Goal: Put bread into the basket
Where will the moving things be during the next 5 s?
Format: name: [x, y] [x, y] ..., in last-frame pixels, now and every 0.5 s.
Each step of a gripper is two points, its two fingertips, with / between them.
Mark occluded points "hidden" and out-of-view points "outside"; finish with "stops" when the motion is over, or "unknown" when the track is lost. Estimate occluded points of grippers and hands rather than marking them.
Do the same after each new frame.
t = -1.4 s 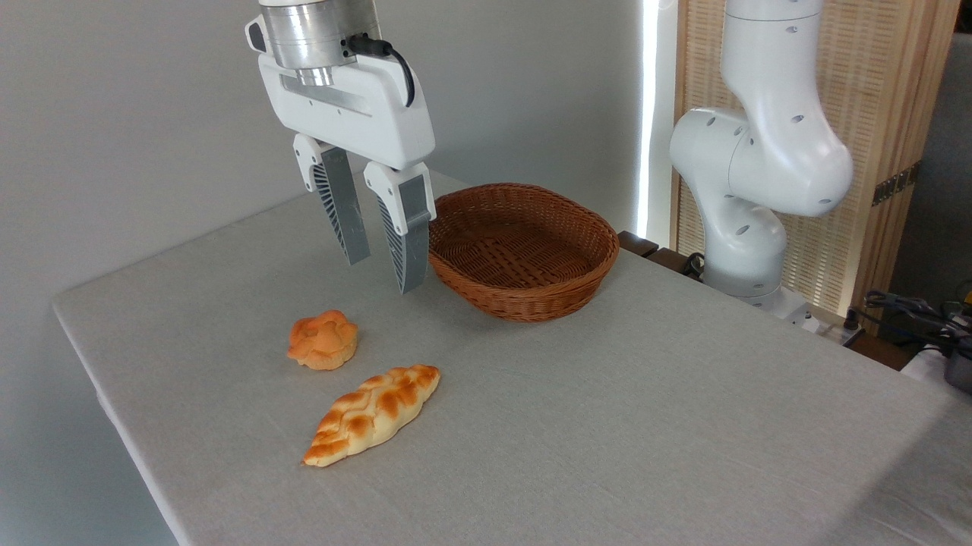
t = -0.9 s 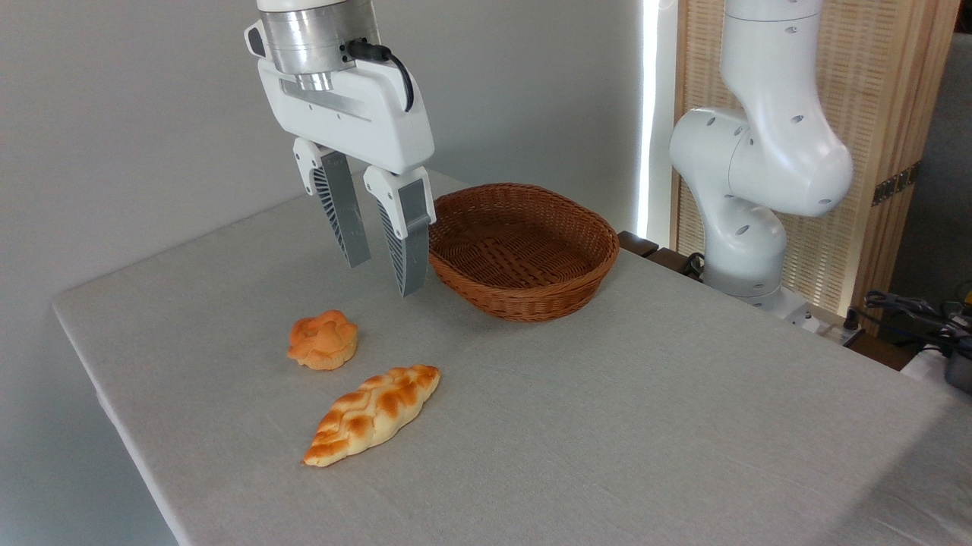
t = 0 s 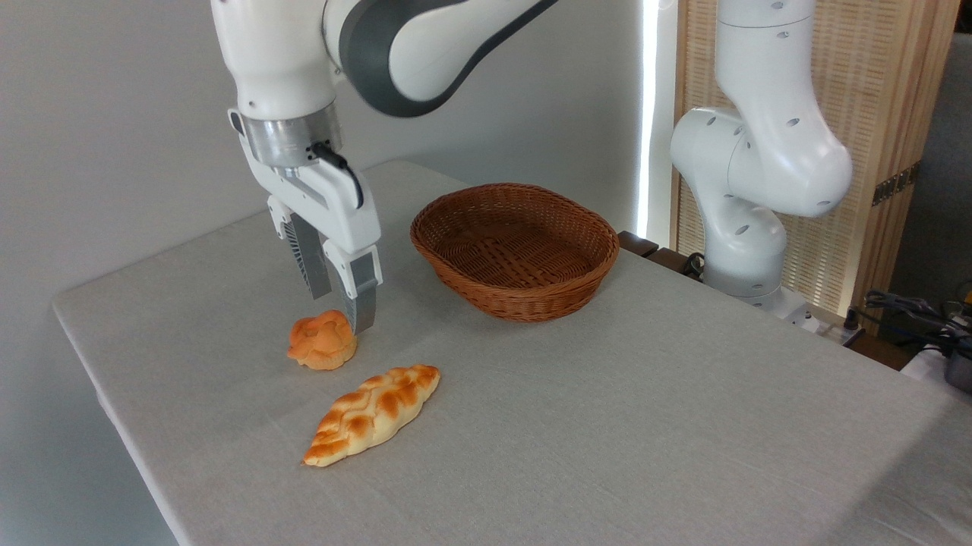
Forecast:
round flower-shaped bun: [322, 340] [317, 338] [316, 338] [315, 336] [319, 339] [321, 342] [343, 305] [378, 243] [412, 197] [445, 219] [478, 241]
robot gripper: [320, 296]/[364, 331] [310, 326]/[345, 361] [307, 329]/[343, 362] [308, 329]/[343, 362] [311, 332]/[340, 358] [316, 335]/[333, 350] [339, 298]/[349, 309] [374, 235]/[382, 244] [403, 183]/[411, 193] [414, 181]/[425, 195] [425, 179]/[440, 197]

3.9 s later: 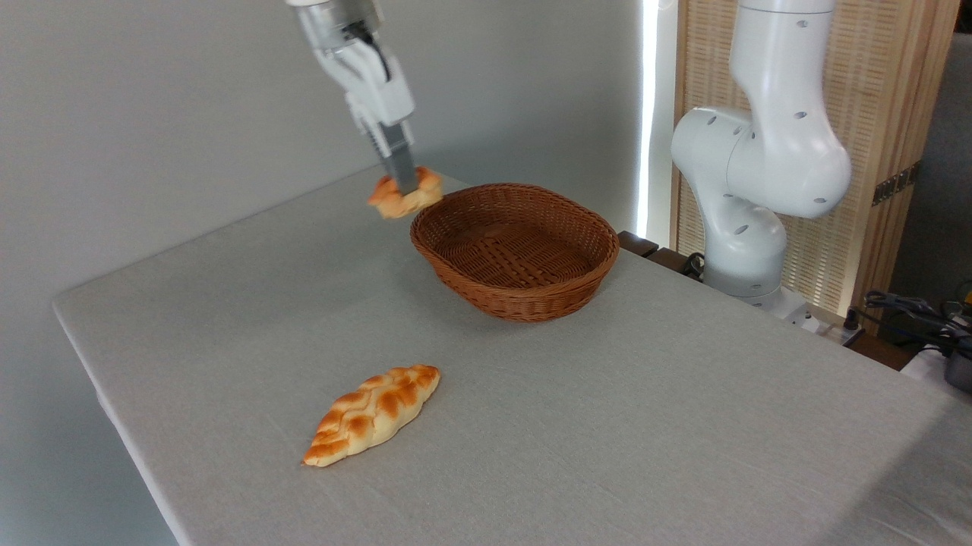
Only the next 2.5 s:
round flower-shaped bun: [406, 193] [439, 215] [472, 237] [498, 255] stops
robot gripper: [401, 184]/[409, 193] [412, 181]/[423, 195] [423, 179]/[437, 197] [424, 180]/[443, 202] [389, 191]/[420, 218] [353, 202]/[396, 235]

